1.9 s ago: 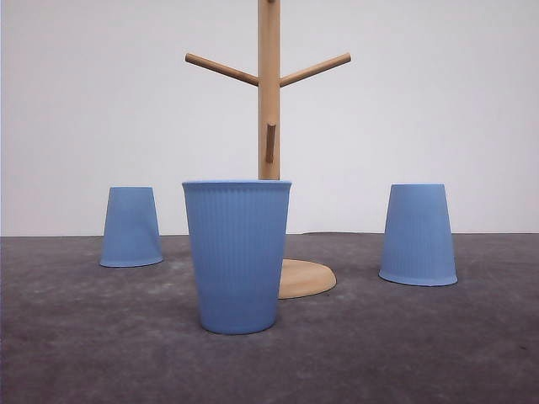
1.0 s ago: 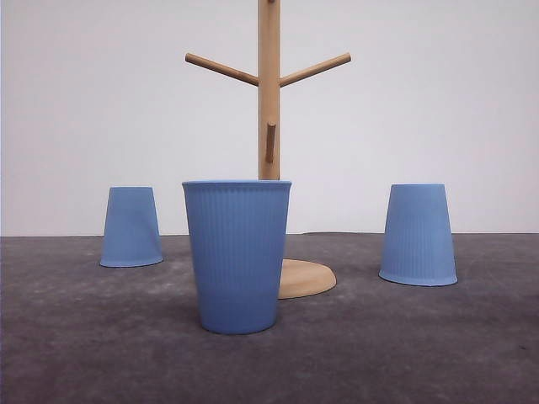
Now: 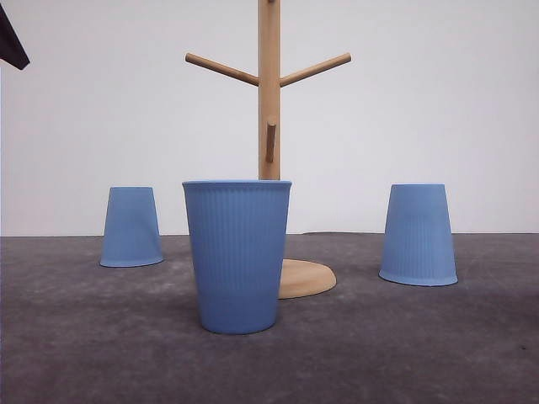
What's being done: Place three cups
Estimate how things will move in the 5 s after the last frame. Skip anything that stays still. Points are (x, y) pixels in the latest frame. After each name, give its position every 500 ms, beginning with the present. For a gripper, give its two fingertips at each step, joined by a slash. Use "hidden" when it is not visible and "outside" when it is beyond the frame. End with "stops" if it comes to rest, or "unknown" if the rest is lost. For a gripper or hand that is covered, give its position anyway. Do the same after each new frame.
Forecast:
blue ribbed cup: (131, 227) (131, 227) (131, 227) (131, 227) (133, 226) (132, 215) (112, 155) (94, 126) (109, 87) (124, 66) (144, 63)
left gripper: (26, 66)/(0, 87) (82, 112)/(43, 130) (138, 157)/(85, 173) (163, 194)/(107, 210) (160, 205)/(112, 217) (154, 192)/(109, 206) (130, 125)/(84, 153) (107, 88)/(63, 132) (111, 46)/(86, 101) (121, 23)/(105, 85) (142, 20)/(124, 83)

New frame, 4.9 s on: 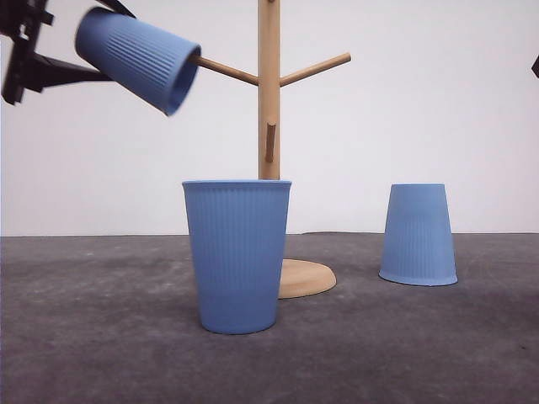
blue ribbed cup: (139, 61) (167, 74) (194, 88) stops
blue ribbed cup: (418, 235) (418, 235) (418, 235) (418, 235) (418, 235) (418, 235) (418, 235) (418, 233) (408, 170) (397, 98) (384, 32)
left gripper: (136, 18)/(120, 80) (162, 27)/(141, 95) (189, 37)/(162, 111) (145, 37)/(107, 99) (80, 38)/(40, 84) (17, 51)/(0, 82) (12, 56)/(0, 84) (6, 61)/(0, 87) stops
right gripper: (533, 72)/(537, 93) (533, 72)/(537, 93) (533, 72)/(537, 93) (530, 71)/(537, 93) (516, 84)/(537, 105) (461, 127)/(512, 146) (392, 166)/(451, 183) (387, 202)/(444, 209) (390, 142)/(433, 160) (392, 69)/(421, 99) (392, 1)/(407, 43)

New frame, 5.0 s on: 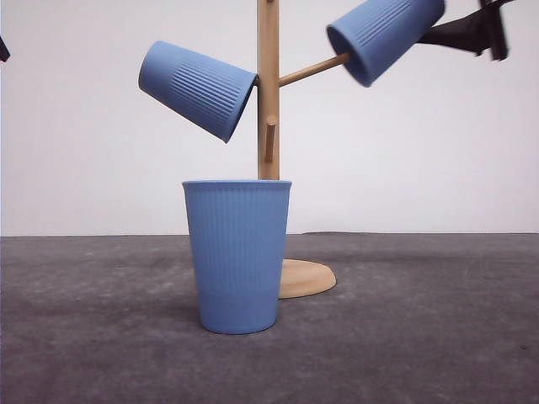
blue ribbed cup: (386, 30) (358, 58) (337, 83) (337, 88) stops
blue ribbed cup: (237, 255) (237, 255) (237, 255) (237, 255) (237, 255) (237, 255) (237, 255) (235, 255) (294, 172) (370, 88) (416, 35)
left gripper: (8, 60)/(0, 87) (9, 58)/(0, 85) (9, 56)/(0, 84) (10, 56)/(0, 84) (10, 56)/(0, 84) (51, 75)/(0, 105) (160, 140)/(102, 174) (209, 211)/(167, 236) (262, 192)/(247, 204) (323, 123)/(314, 133) (359, 71)/(354, 82)
right gripper: (394, 0)/(409, 41) (363, 21)/(381, 70) (339, 39)/(363, 96) (343, 36)/(374, 100) (350, 24)/(384, 95) (401, 80)/(448, 157) (416, 95)/(469, 169) (427, 112)/(485, 183) (401, 62)/(433, 168) (383, 35)/(396, 165) (381, 31)/(385, 153)

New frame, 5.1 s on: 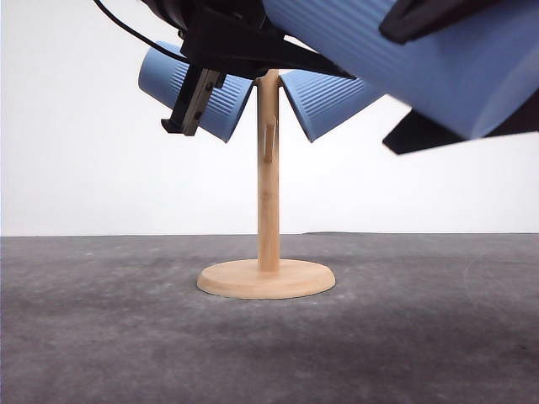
blue ribbed cup: (418, 30) (455, 13) (455, 19) (455, 24) (348, 59) (279, 66) (277, 109) (267, 122) (268, 133) (275, 153) (269, 159)
left gripper: (360, 66)/(356, 78) (341, 0)/(346, 86) (234, 0)/(234, 77) (126, 0)/(122, 67) (100, 0)/(94, 29) (93, 0)/(87, 19) stops
right gripper: (383, 33)/(387, 147) (442, 0)/(441, 125) (470, 0)/(476, 86) (497, 0)/(511, 47) (310, 15)/(322, 90) (216, 8)/(224, 90) (217, 64)/(225, 140) (210, 80)/(216, 152) (213, 86)/(219, 158) (222, 79)/(227, 161) (233, 75)/(240, 159)

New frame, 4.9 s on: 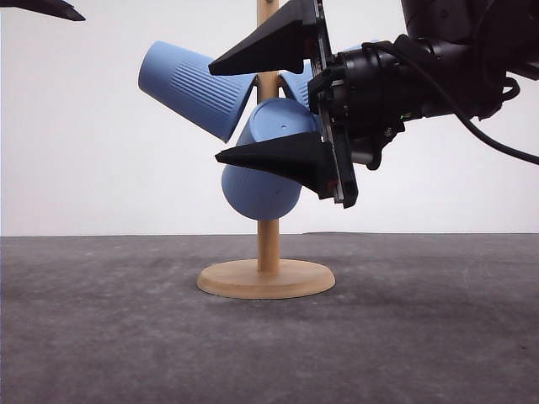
left gripper: (91, 0)/(85, 19) (91, 0)/(85, 19) (91, 0)/(85, 19) (89, 14)/(69, 35) (83, 18)/(40, 31) outside outside outside outside outside outside
right gripper: (209, 68)/(216, 157) (328, 103)/(340, 171) (448, 137)/(464, 185) (526, 117)/(537, 152) (535, 57)/(537, 88) outside outside outside outside outside outside

